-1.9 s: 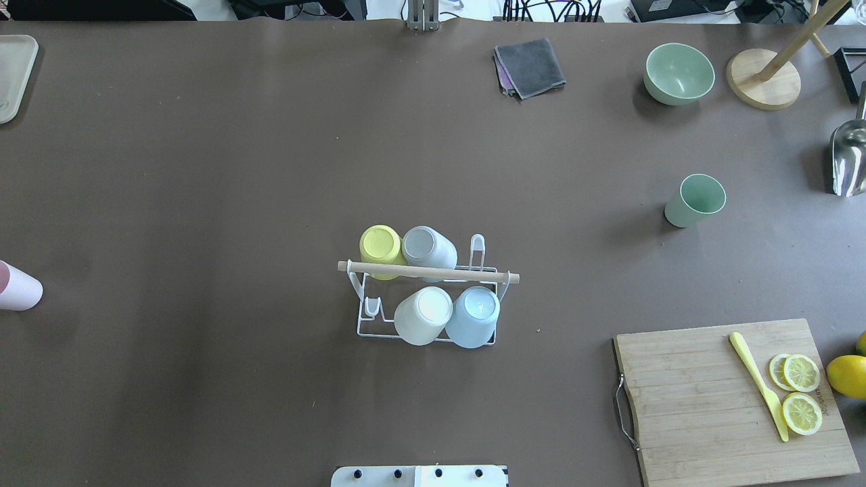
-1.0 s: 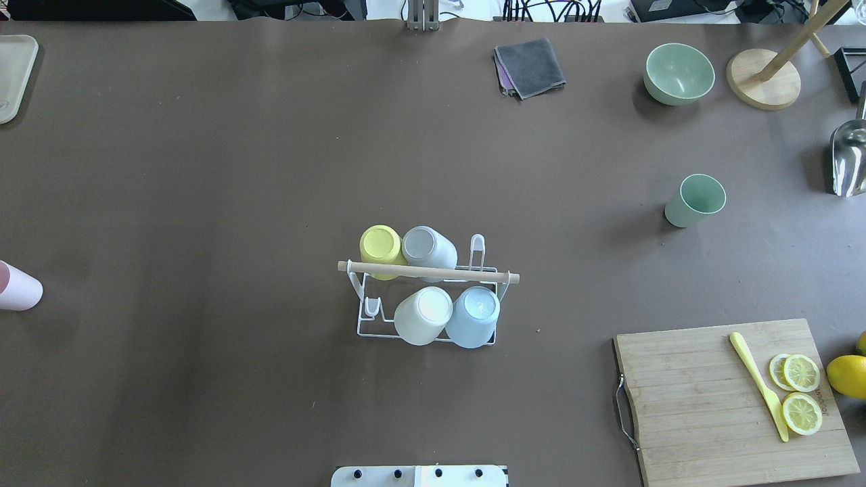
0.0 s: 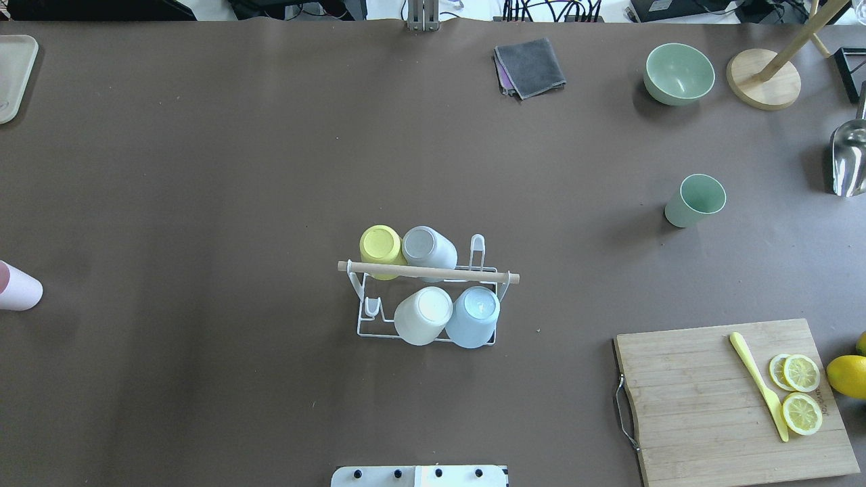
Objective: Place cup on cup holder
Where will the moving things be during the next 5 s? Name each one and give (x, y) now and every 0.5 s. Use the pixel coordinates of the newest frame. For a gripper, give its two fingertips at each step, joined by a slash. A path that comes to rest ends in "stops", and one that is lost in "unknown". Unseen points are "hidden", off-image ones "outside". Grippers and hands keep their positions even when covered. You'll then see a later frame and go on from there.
robot's left gripper: outside outside outside outside outside (11, 199)/(35, 250) (32, 223)/(43, 276) (35, 233)/(32, 286) (54, 261)/(43, 313) (39, 272)/(23, 323) (30, 276)/(14, 326)
robot's right gripper: outside outside outside outside outside outside (861, 155)/outside (844, 153)/outside (816, 166)/outside (765, 160)/(815, 131) (742, 141)/(789, 110)

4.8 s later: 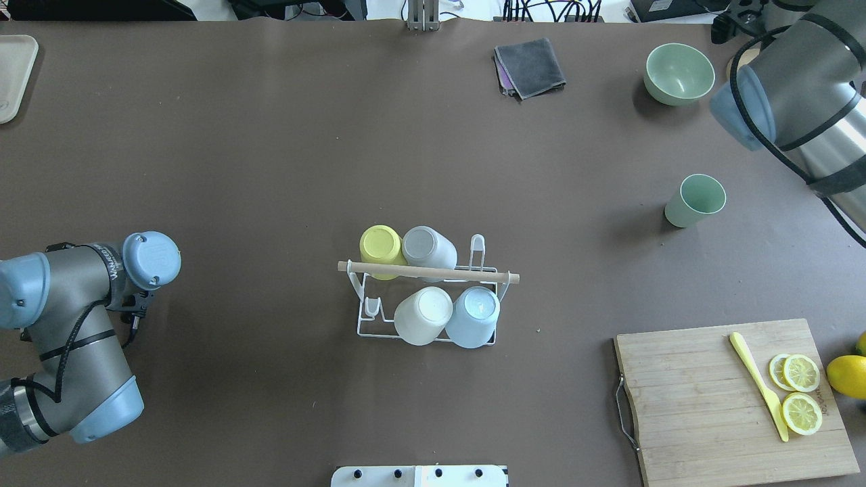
robot's left gripper: (33, 275)/(17, 326) (22, 272)/(6, 322) (19, 267)/(2, 316) (17, 268)/outside (7, 271)/outside (5, 271)/outside outside outside outside outside outside
robot's right gripper: (748, 148)/(798, 118) (728, 137)/(774, 107) (687, 147)/(729, 119) (680, 172)/(717, 143) (682, 178)/(710, 150) (674, 190)/(699, 159) (670, 195)/(692, 160) (666, 203)/(684, 166) (665, 211)/(681, 174) (670, 216)/(684, 179) (674, 220)/(687, 182)

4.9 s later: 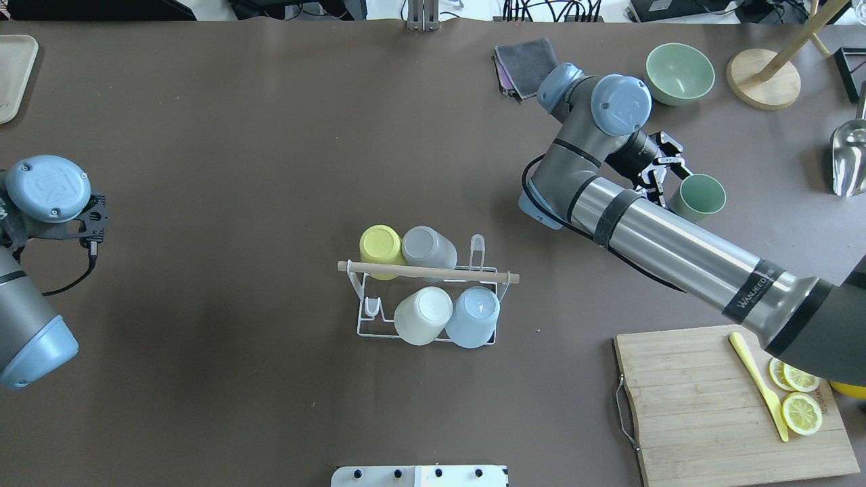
pink cup: hidden hidden (1, 161) (1, 149) (22, 137) (64, 123) (77, 117) (99, 134) (130, 160) (186, 198) (249, 238)
mint green cup: (695, 200) (695, 200) (695, 200) (695, 200) (697, 199) (700, 197) (711, 186) (696, 144) (669, 89) (658, 75) (650, 74)
robot's left gripper: outside (13, 184)/(12, 226) outside outside (12, 120)/(34, 166) (63, 106)/(83, 150) (82, 103)/(100, 146) (80, 103)/(100, 147) (126, 128)/(146, 171) (218, 212)/(228, 260) (280, 251)/(284, 303)
robot's right gripper: (673, 220)/(686, 182) (679, 220)/(690, 182) (681, 226)/(692, 188) (684, 227)/(695, 189) (690, 223)/(698, 187) (694, 220)/(700, 189) (703, 209)/(707, 178) (716, 201)/(723, 168) (688, 164)/(699, 135) (644, 129)/(659, 101) (641, 114)/(659, 89)

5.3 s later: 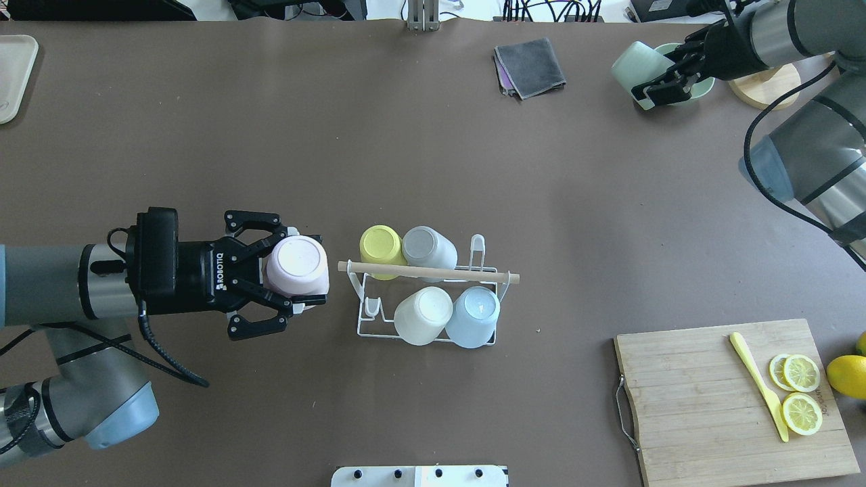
pink cup: (294, 266) (335, 282) (363, 299) (374, 299) (374, 294) (374, 289) (375, 290) (378, 292) (378, 299) stops
mint green cup: (645, 73) (605, 72) (549, 105) (521, 133) (508, 158) (494, 182) (480, 200) (475, 216) (478, 223) (488, 225) (493, 237)
robot's left gripper: (323, 243)/(328, 295) (361, 254)/(364, 306) (387, 286)/(389, 336) (402, 271)/(407, 321) (396, 266)/(401, 314) (397, 266)/(402, 313) (395, 267)/(401, 314) (399, 270)/(404, 316) (401, 270)/(406, 317) (396, 263)/(403, 325) (396, 261)/(403, 324)
robot's right gripper: (633, 92)/(652, 66) (597, 83)/(616, 54) (524, 129)/(545, 102) (498, 153)/(519, 125) (485, 192)/(499, 158) (483, 204)/(493, 165) (466, 225)/(474, 185) (460, 240)/(469, 200) (469, 247)/(477, 208) (479, 248)/(486, 209) (488, 258)/(498, 204)

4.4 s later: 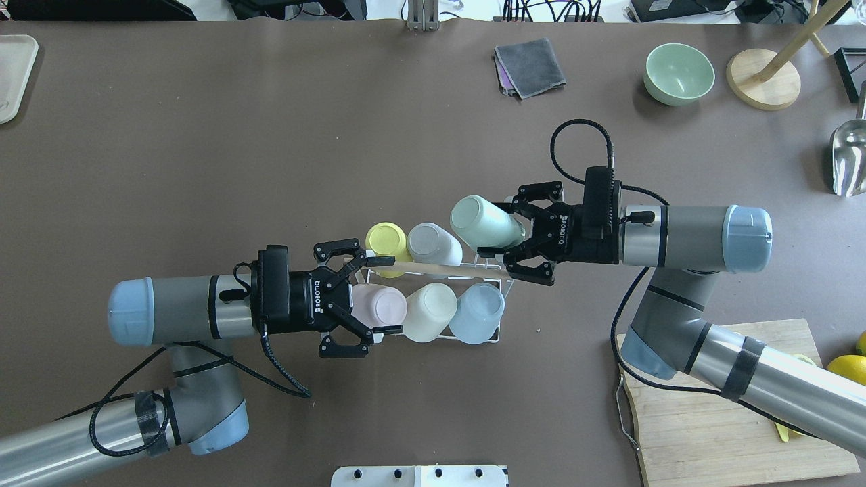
mint green cup: (486, 225) (494, 232) (490, 248) stops
robot's left gripper: (396, 263)/(403, 325) (396, 262)/(404, 325) (383, 259)/(392, 322) (320, 235)/(337, 293) (250, 221)/(275, 269) (133, 215)/(173, 253) (26, 222)/(77, 245) outside outside outside outside
robot's right gripper: (477, 247)/(484, 208) (485, 254)/(494, 206) (495, 259)/(505, 204) (563, 244)/(567, 191) (685, 231)/(689, 190) (765, 210)/(786, 190) (839, 192)/outside outside outside outside outside

